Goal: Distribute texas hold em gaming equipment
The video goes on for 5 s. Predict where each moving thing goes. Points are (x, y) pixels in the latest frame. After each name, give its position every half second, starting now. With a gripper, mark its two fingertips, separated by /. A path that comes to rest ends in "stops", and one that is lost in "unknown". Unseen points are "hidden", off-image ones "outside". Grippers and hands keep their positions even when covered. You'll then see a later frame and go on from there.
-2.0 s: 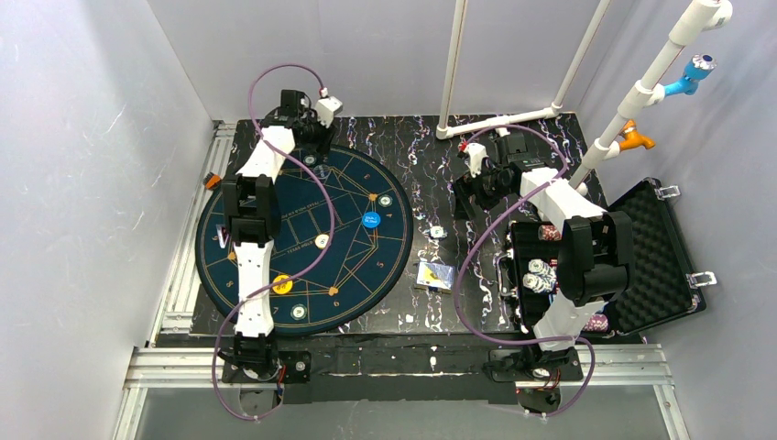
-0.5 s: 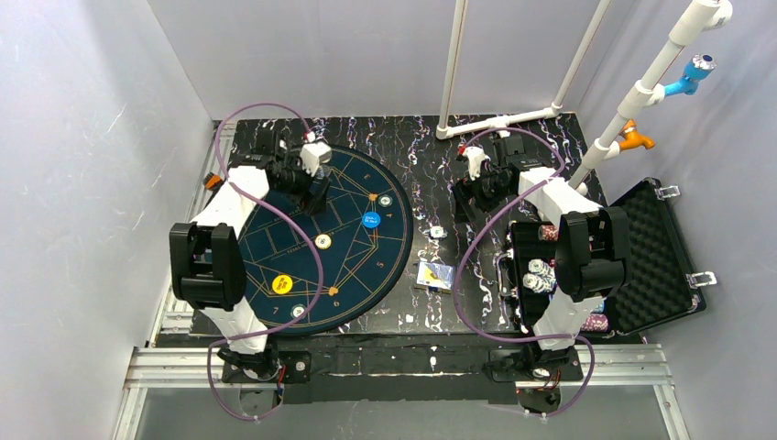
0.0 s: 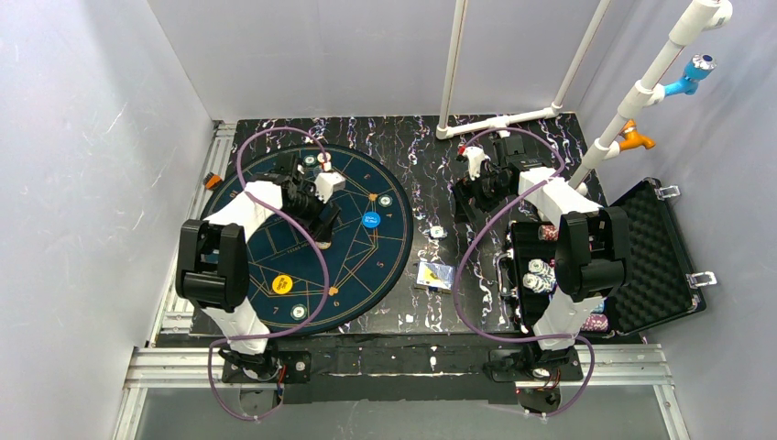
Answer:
cream poker chip: (323, 241) hidden hidden hidden hidden hidden hidden (385, 215) stops
left gripper: (316, 241)/(329, 238) (317, 242)/(329, 237) (316, 236)/(328, 232) (317, 229)/(330, 224) (340, 220)/(352, 214) (368, 218)/(379, 210) (379, 219)/(390, 211) (381, 220)/(393, 211) (356, 211)/(369, 203) (359, 212)/(372, 204) (368, 215)/(381, 207)

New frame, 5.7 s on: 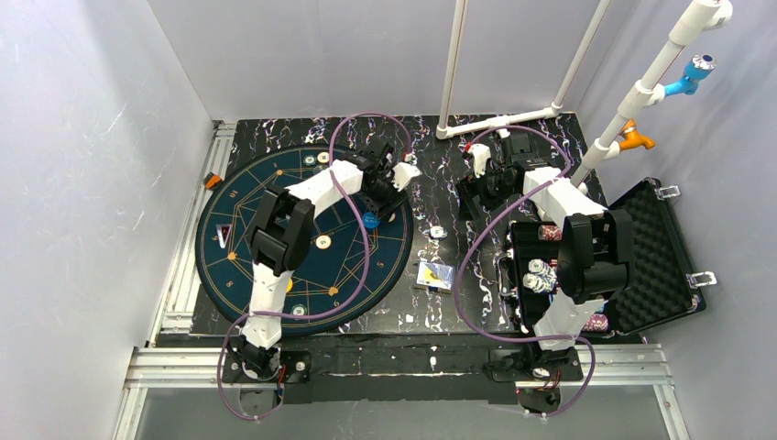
left gripper: (381, 220)/(393, 212) (326, 220)/(340, 215) (316, 243)/(332, 236) (318, 244)/(330, 238) (317, 244)/(329, 238) (290, 252)/(303, 250) (271, 292)/(284, 293) (274, 308)/(288, 309) (272, 314)/(293, 309) (280, 279)/(299, 276) (288, 244)/(305, 242)
right gripper: (461, 219)/(476, 220) (461, 219)/(476, 220) (461, 220)/(476, 221) (461, 220)/(476, 221) (461, 220)/(476, 221) (461, 220)/(476, 221) (461, 220)/(476, 221) (461, 220)/(476, 221) (461, 220)/(476, 221) (451, 226)/(466, 224) (440, 232)/(456, 226)

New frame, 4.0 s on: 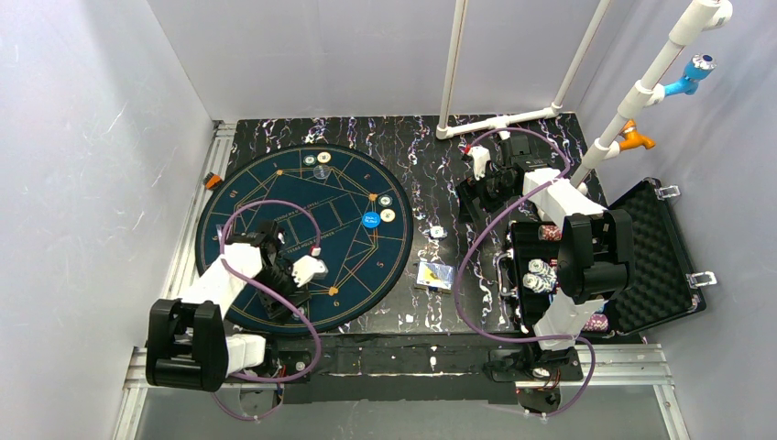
white poker chip: (437, 231) (437, 231) (437, 231) (437, 231) hidden hidden hidden hidden (333, 241) stops
white poker chip: (437, 233) (437, 233) (437, 233) (437, 233) hidden hidden hidden hidden (333, 242) stops
left gripper: (272, 315)/(293, 310) (280, 280)/(299, 277) (287, 245)/(305, 243) (295, 210)/(311, 210) (291, 202)/(307, 201) (280, 195)/(297, 192) (269, 189)/(286, 183) (248, 189)/(264, 180) (231, 191)/(247, 179) (242, 195)/(259, 185) (254, 199)/(271, 192)
right gripper: (461, 220)/(476, 221) (451, 226)/(466, 224) (441, 232)/(457, 226) (430, 237)/(447, 228) (425, 233)/(437, 226) (412, 228)/(424, 221) (400, 223)/(411, 216) (359, 237)/(371, 229) (328, 250)/(341, 239) (366, 248)/(380, 237) (404, 246)/(418, 235)

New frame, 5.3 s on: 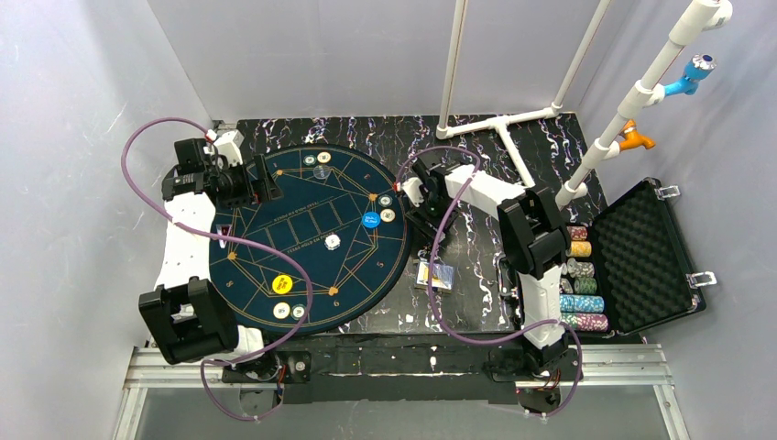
left gripper: (261, 202)/(278, 196) (261, 202)/(278, 196) (261, 202)/(278, 196) (260, 201)/(277, 195) (274, 217)/(291, 212) (325, 255)/(338, 247) (375, 285)/(387, 272) (386, 282)/(401, 271) (387, 275)/(401, 265) (388, 268)/(402, 259) (390, 268)/(403, 259)
right gripper: (427, 244)/(442, 233) (428, 243)/(441, 233) (429, 242)/(441, 233) (396, 239)/(407, 231) (406, 227)/(419, 220) (443, 221)/(458, 217) (464, 222)/(478, 222) stops

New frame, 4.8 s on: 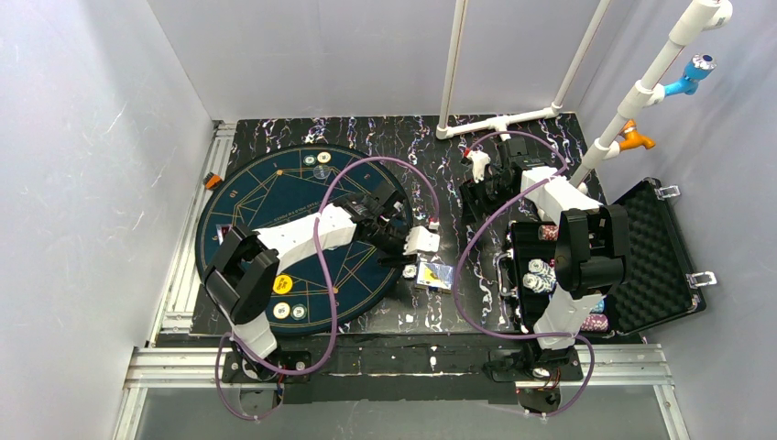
left gripper: (388, 264)/(402, 255) (393, 277)/(406, 266) (396, 279)/(408, 269) (399, 282)/(409, 272) (402, 270)/(412, 260) (386, 221)/(397, 212) (356, 186)/(368, 179) (333, 167)/(345, 161) (332, 166)/(346, 160) (327, 173)/(344, 168) (323, 200)/(339, 193)

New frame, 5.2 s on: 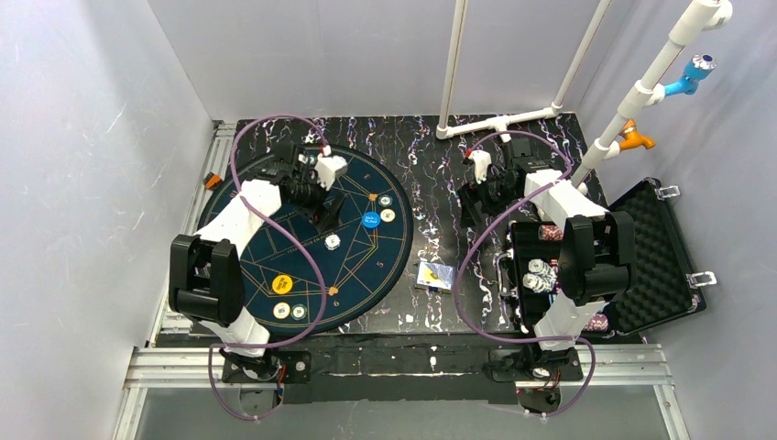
white poker chip: (333, 242) hidden hidden hidden hidden hidden hidden (393, 233) stops
left gripper: (322, 231)/(338, 224) (324, 240)/(339, 231) (327, 248)/(341, 237) (327, 245)/(340, 237) (352, 239)/(364, 231) (385, 234)/(396, 225) (388, 240)/(402, 228) (351, 224)/(366, 215) (331, 241)/(346, 231) (328, 248)/(342, 238) (328, 247)/(340, 239)

